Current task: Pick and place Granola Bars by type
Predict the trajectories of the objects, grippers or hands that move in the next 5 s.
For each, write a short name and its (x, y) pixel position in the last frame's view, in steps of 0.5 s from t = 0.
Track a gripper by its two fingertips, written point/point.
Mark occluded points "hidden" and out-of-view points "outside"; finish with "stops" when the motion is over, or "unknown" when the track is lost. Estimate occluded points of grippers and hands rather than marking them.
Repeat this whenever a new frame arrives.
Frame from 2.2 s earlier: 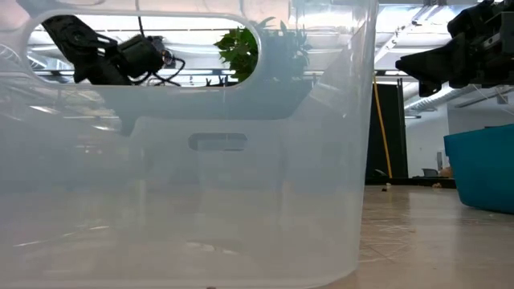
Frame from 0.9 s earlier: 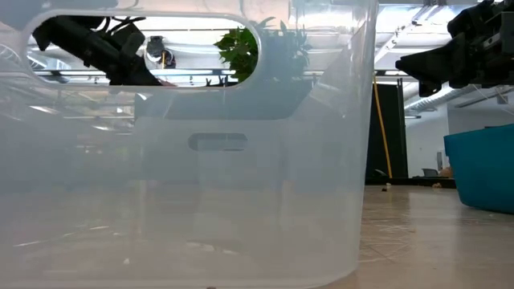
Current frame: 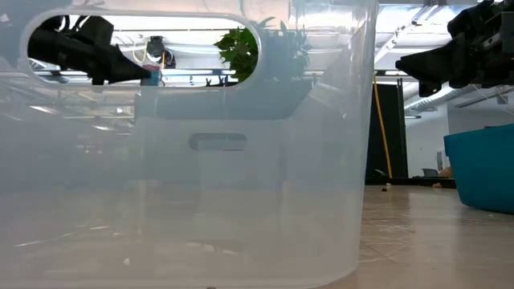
teal granola bar: (149, 96) (158, 79) (170, 53) (183, 37) (196, 25) (222, 39) (241, 78) (233, 112) (225, 127) (223, 138) (233, 138)
left gripper: (149, 75)/(152, 74) (158, 58)/(161, 57) (166, 31)/(168, 30) (172, 14)/(174, 13) (183, 5)/(186, 5) (216, 22)/(218, 21) (241, 57)/(243, 57) (235, 89)/(237, 88) (228, 105)/(230, 104) (227, 116)/(229, 116) (236, 116)/(238, 116)

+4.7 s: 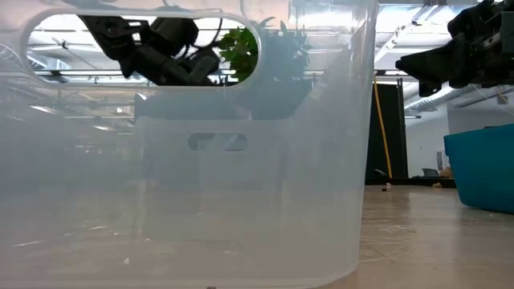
teal granola bar: (222, 144) (239, 133) hidden hidden hidden hidden hidden hidden hidden hidden hidden
left gripper: (227, 124)/(230, 123) (242, 112)/(244, 111) (235, 121)/(239, 120) (229, 131)/(233, 128) (225, 106)/(230, 104) (226, 125)/(230, 122) (219, 153)/(224, 150) (212, 173)/(217, 170) (213, 170)/(219, 166) (210, 173)/(217, 170) (214, 141)/(223, 139)

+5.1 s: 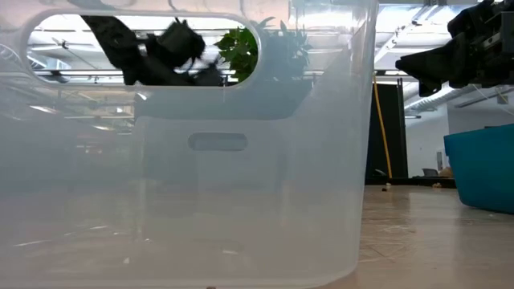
red and pale blue granola bar: hidden hidden hidden hidden hidden hidden hidden hidden (201, 81) (217, 53) (230, 86)
left gripper: (215, 136)/(224, 133) (162, 152)/(174, 149) (127, 165)/(141, 162) (129, 174)/(139, 171) (131, 182)/(137, 180) (132, 186)/(137, 185) (141, 171)/(146, 170) (153, 135)/(157, 133) (186, 91)/(189, 90) (208, 54)/(212, 52) (228, 81)/(231, 80)

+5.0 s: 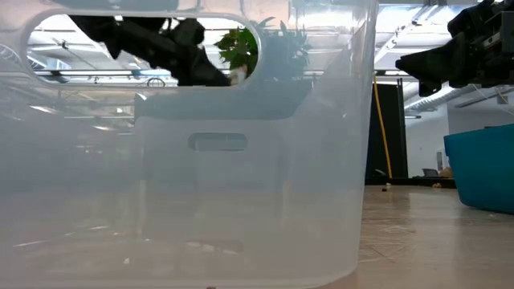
left gripper: (229, 83)/(232, 82) (222, 129)/(226, 128) (220, 142)/(224, 140) (217, 155)/(221, 152) (215, 158)/(222, 155) (212, 150)/(222, 147) (204, 110)/(212, 107) (193, 75)/(198, 71) outside outside outside

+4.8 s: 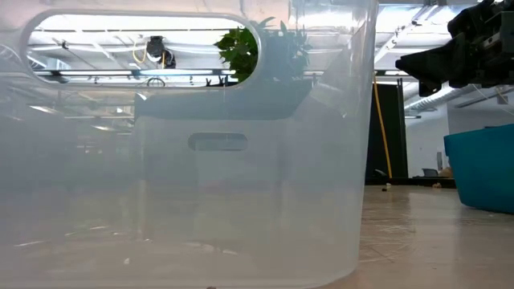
left gripper: outside outside outside (11, 200)/(28, 191) (28, 207)/(52, 198) (31, 209)/(49, 202) (36, 211)/(47, 205) (41, 205)/(49, 201) (62, 181)/(68, 178) (118, 111)/(123, 108) (159, 59)/(163, 55)

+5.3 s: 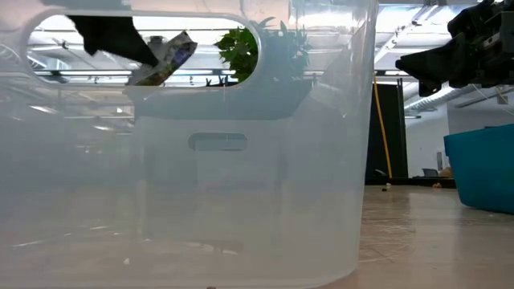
purple and green granola bar: (161, 67) (177, 53) (198, 46) (210, 52) (208, 72) (202, 91) (201, 88) (204, 98) (213, 176) stops
left gripper: (154, 67)/(159, 63) (173, 51)/(177, 48) (196, 35)/(201, 32) (209, 40)/(214, 35) (204, 64)/(210, 58) (194, 84)/(201, 78) (195, 79)/(202, 74) (202, 70)/(208, 63) (198, 77)/(203, 63) (84, 82)/(113, 77) outside

